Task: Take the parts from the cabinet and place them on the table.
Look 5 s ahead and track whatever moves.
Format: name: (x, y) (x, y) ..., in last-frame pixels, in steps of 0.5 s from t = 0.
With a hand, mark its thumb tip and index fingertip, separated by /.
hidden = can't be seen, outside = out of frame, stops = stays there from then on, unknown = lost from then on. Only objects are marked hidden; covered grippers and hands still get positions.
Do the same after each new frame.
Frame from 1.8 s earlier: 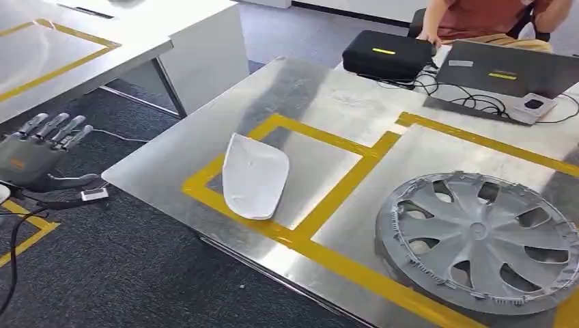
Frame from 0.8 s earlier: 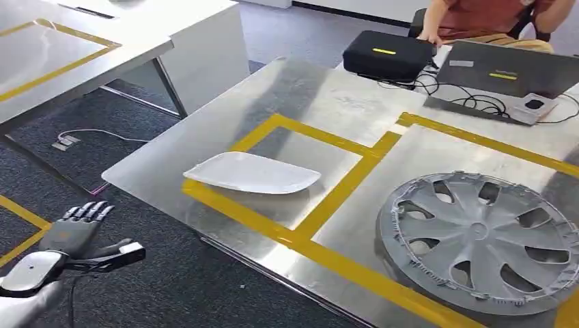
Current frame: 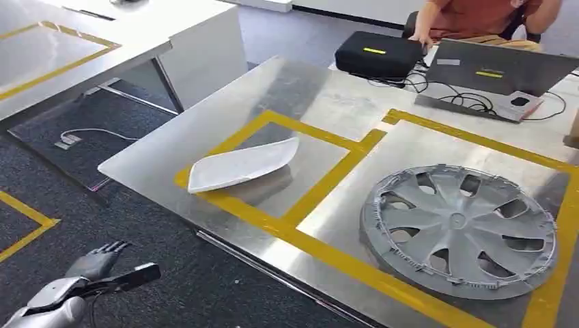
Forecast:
white plastic mirror cover: (243, 167) (234, 148) (236, 138) (237, 129) (239, 120) (253, 105) (267, 92) (280, 80) (281, 68) (299, 54) (296, 45)
left robot hand: (138, 271)/(129, 244) (166, 271)/(161, 260) (166, 271)/(161, 260) (167, 270)/(162, 261) (168, 270)/(162, 261) (170, 269)/(163, 260) (171, 270)/(165, 262) (172, 272)/(166, 265) (172, 281)/(165, 275) (170, 290)/(161, 285) (173, 298)/(163, 293)

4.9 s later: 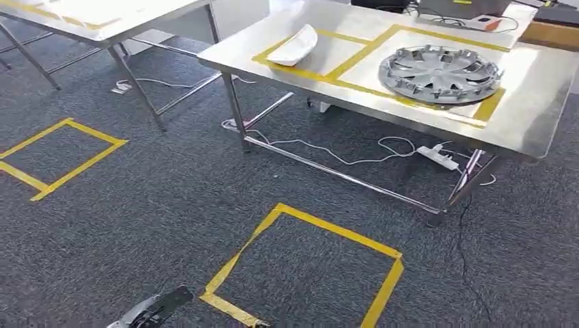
white plastic mirror cover: (294, 46) (306, 40) (310, 36) (341, 37) (393, 41) (445, 45) (513, 61) (574, 82) hidden hidden hidden
left robot hand: (173, 297)/(163, 293) (174, 300)/(163, 296) (177, 302)/(165, 298) (177, 302)/(165, 299) (175, 302)/(162, 298) (173, 301)/(160, 297) (175, 301)/(161, 298) (178, 304)/(165, 301) (176, 305)/(161, 303) (176, 314)/(162, 314) (176, 316)/(162, 316)

